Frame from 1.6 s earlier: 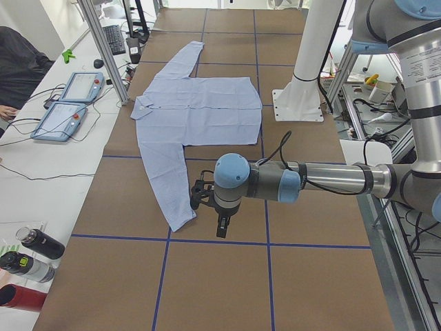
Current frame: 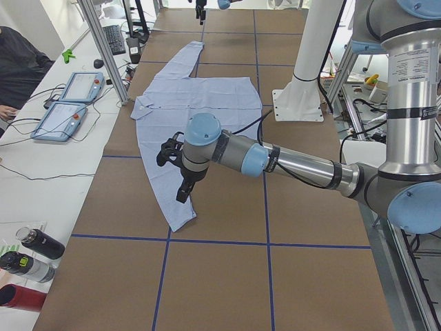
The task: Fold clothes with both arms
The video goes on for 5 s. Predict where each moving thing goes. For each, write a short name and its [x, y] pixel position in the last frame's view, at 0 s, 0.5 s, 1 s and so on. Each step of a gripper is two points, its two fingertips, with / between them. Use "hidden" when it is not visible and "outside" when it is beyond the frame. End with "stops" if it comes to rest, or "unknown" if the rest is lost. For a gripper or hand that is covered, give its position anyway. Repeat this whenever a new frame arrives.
robot's left gripper: [183, 199]/[195, 178] [184, 204]/[195, 182] [184, 205]/[195, 183] [184, 206]/[195, 184] [185, 207]/[195, 185] stops
robot's right gripper: [201, 25]/[198, 19] [200, 36]/[198, 32] [202, 42]/[201, 38] [202, 44]/[202, 40] [202, 45]/[202, 42] [202, 46]/[202, 43] [201, 45]/[201, 45] [193, 45]/[193, 44] [183, 55]/[183, 55] [177, 78]/[177, 77] [180, 94]/[180, 94]

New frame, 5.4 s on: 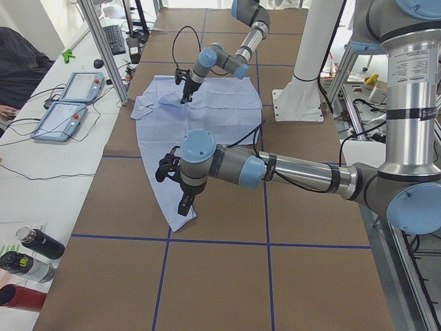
robot's left gripper: [185, 211]/[196, 189] [185, 211]/[196, 189] [183, 209]/[194, 187] [174, 204]/[186, 183] [162, 211]/[175, 190] [160, 219]/[171, 198] [169, 227]/[177, 207] [184, 227]/[188, 207] [189, 226]/[191, 206] [190, 224]/[192, 208] [192, 219]/[193, 210]
robot's right gripper: [183, 103]/[183, 103] [182, 112]/[181, 103] [179, 110]/[178, 97] [169, 92]/[168, 81] [172, 65]/[170, 56] [186, 38]/[182, 31] [190, 35]/[187, 28] stops

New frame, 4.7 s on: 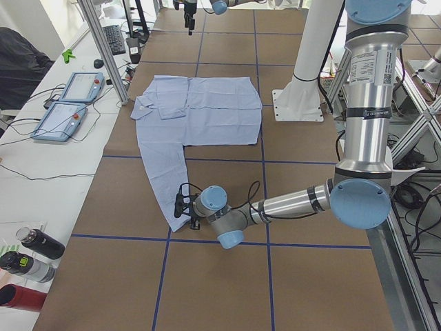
light blue shirt: [189, 126] [189, 125] [190, 124] [191, 122] [194, 117] [195, 114] [197, 113] stops
robot's left gripper: [191, 223]/[192, 208] [193, 215]/[193, 213] [192, 203]/[192, 202] [180, 168]/[180, 167] [178, 121]/[178, 120] [184, 101]/[184, 100] [184, 87]/[184, 87] [187, 77]/[187, 77] [187, 72]/[187, 71] [187, 75]/[187, 75] [198, 82]/[198, 81]

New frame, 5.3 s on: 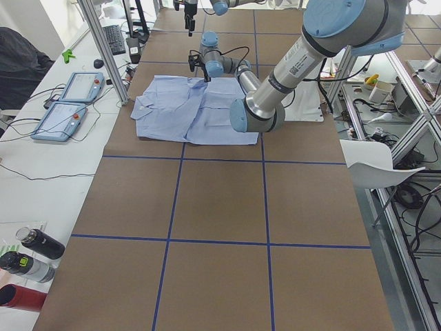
robot's left gripper: [206, 81]/[206, 81] [211, 82]/[211, 72] [215, 94]/[216, 80] [224, 109]/[227, 95] [236, 128]/[238, 114] [248, 141]/[249, 128] [250, 144]/[250, 133] [251, 145]/[250, 136] [251, 146]/[251, 138] stops
robot's right gripper: [190, 36]/[187, 29] [191, 39]/[188, 33] [204, 51]/[202, 44] [231, 62]/[231, 55] [247, 68]/[246, 60] stops

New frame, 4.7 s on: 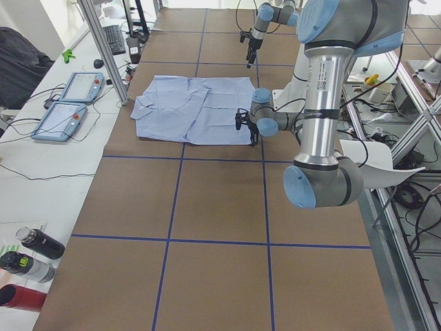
robot's right gripper: [248, 68]/[247, 60] [248, 68]/[247, 60] [249, 65]/[248, 59] [246, 71]/[246, 65] [247, 76]/[248, 71] [248, 78]/[248, 74] stops

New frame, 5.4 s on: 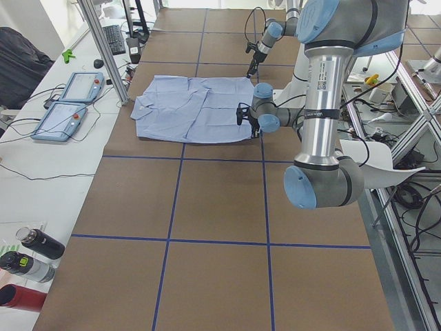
light blue shirt: [198, 110] [198, 110] [198, 110] [198, 110] [198, 110] [198, 110] [202, 108] [210, 106] [218, 104] [213, 105] [208, 105]
robot's left gripper: [253, 137]/[253, 137] [253, 137]/[253, 137] [253, 137]/[253, 136] [253, 137]/[253, 137] [253, 137]/[253, 137] [253, 137]/[253, 137] [256, 129]/[256, 129] [275, 103]/[275, 103] [264, 99]/[264, 99] [219, 104]/[219, 104] [196, 109]/[196, 109]
robot's right gripper: [248, 78]/[248, 74] [248, 78]/[248, 75] [248, 78]/[248, 76] [248, 78]/[248, 76] [248, 78]/[248, 77] [248, 78]/[248, 78] [248, 69]/[248, 69] [258, 43]/[258, 43] [245, 46]/[245, 46] [214, 50]/[214, 50] [194, 54]/[194, 54]

